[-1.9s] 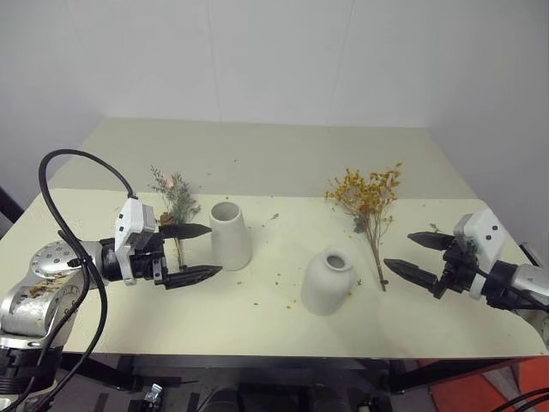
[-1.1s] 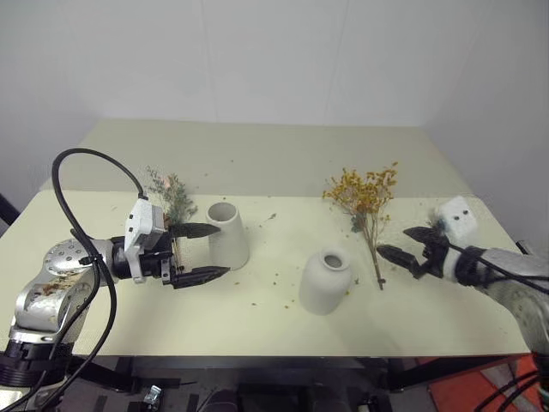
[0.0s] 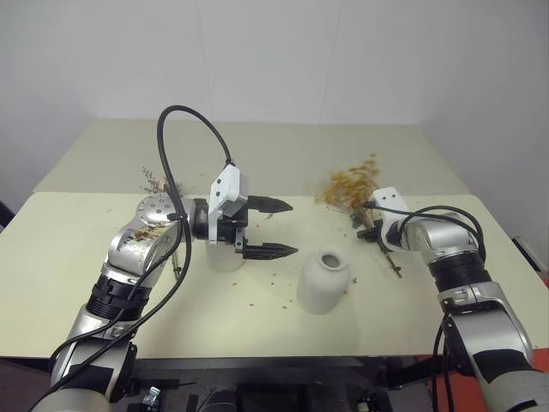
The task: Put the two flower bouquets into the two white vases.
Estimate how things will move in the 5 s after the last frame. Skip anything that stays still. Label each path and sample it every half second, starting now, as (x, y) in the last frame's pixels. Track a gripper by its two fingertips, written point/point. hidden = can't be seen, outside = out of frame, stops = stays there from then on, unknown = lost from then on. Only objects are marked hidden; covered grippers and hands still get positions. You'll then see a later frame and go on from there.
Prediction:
yellow flower bouquet: (359, 207) (371, 200) (419, 101) (382, 93) (381, 89) (388, 88) (361, 105) (344, 134) (322, 152) (314, 179) (326, 193)
left gripper: (293, 209)/(298, 250) (292, 209)/(297, 249) (292, 207)/(298, 247) (294, 208)/(298, 248) (294, 208)/(298, 248) (296, 209)/(298, 249) (290, 214)/(284, 256) (288, 215)/(280, 257) (288, 216)/(280, 258) (290, 215)/(282, 256) (287, 206)/(283, 247)
right gripper: (371, 231)/(360, 234) (373, 225)/(365, 227) (370, 150)/(364, 152) (333, 162)/(328, 165) (331, 160)/(327, 162) (333, 159)/(328, 161) (317, 178)/(312, 180) (312, 200)/(307, 202) (314, 206)/(302, 215) (334, 208)/(311, 230) (360, 217)/(336, 242)

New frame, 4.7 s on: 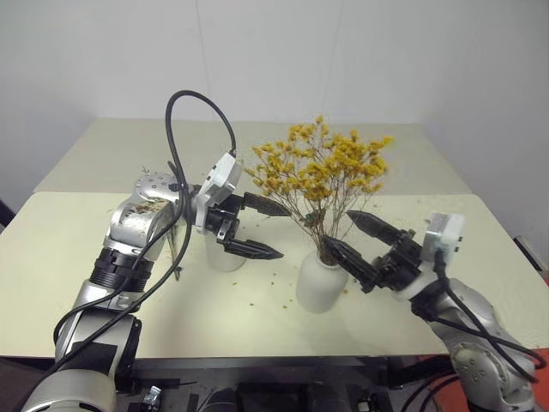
yellow flower bouquet: (320, 188) (330, 196) (338, 202) (334, 202) (331, 201) stops
green mixed flower bouquet: (172, 215) (172, 215) (172, 215) (172, 215) (172, 215) (172, 215) (170, 215) (166, 214) (164, 203) (168, 135) (185, 36)
left gripper: (291, 215)/(284, 256) (285, 200)/(282, 241) (270, 183)/(273, 224) (219, 156)/(234, 195) (168, 170)/(195, 198) (151, 199)/(176, 219) (155, 229)/(172, 242) (156, 243)/(171, 251) (155, 240)/(161, 243) (165, 185)/(170, 188) (193, 106)/(197, 109)
right gripper: (347, 212)/(322, 236) (369, 221)/(346, 246) (384, 222)/(363, 246) (368, 193)/(350, 212) (344, 194)/(330, 212) (326, 196)/(313, 216) (314, 194)/(300, 217) (308, 192)/(294, 220) stops

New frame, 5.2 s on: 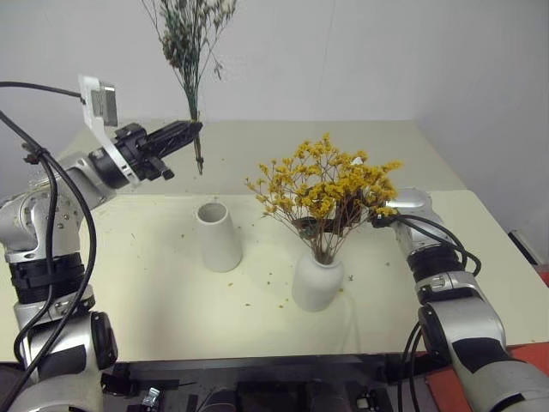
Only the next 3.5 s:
green mixed flower bouquet: (190, 47) (186, 69) (192, 91) (199, 114) (200, 155) (195, 185) (192, 191) (191, 191)
left gripper: (199, 123)/(202, 125) (203, 148)/(207, 151) (208, 170)/(212, 172) (213, 191)/(217, 193) (197, 199)/(215, 214) (187, 210)/(209, 235) (191, 226)/(207, 257) (196, 236)/(208, 271)
right gripper: (305, 193)/(291, 222) (307, 195)/(293, 224) (307, 194)/(292, 224) (306, 194)/(291, 223) (308, 196)/(292, 225) (333, 195)/(319, 223) (370, 214)/(355, 242) (388, 233)/(371, 262)

